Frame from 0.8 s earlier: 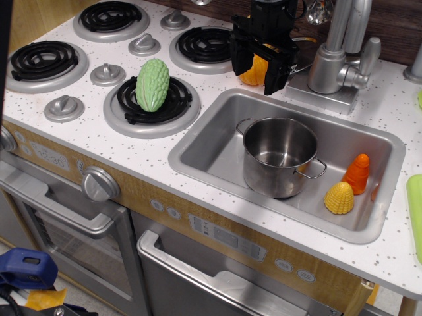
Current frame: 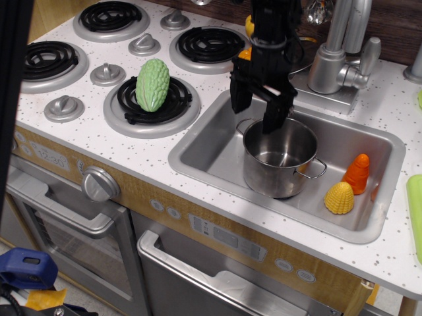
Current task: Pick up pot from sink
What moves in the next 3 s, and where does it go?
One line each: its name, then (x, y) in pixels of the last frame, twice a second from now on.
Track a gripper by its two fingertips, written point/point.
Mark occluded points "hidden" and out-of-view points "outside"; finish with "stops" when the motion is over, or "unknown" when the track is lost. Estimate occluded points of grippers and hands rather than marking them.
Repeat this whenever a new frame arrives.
black robot gripper: (237, 112)/(267, 132) (250, 130)/(280, 154) (263, 148)/(293, 176) (271, 148)/(301, 177) (265, 153)/(293, 180) (261, 163)/(287, 191) (258, 170)/(283, 197)

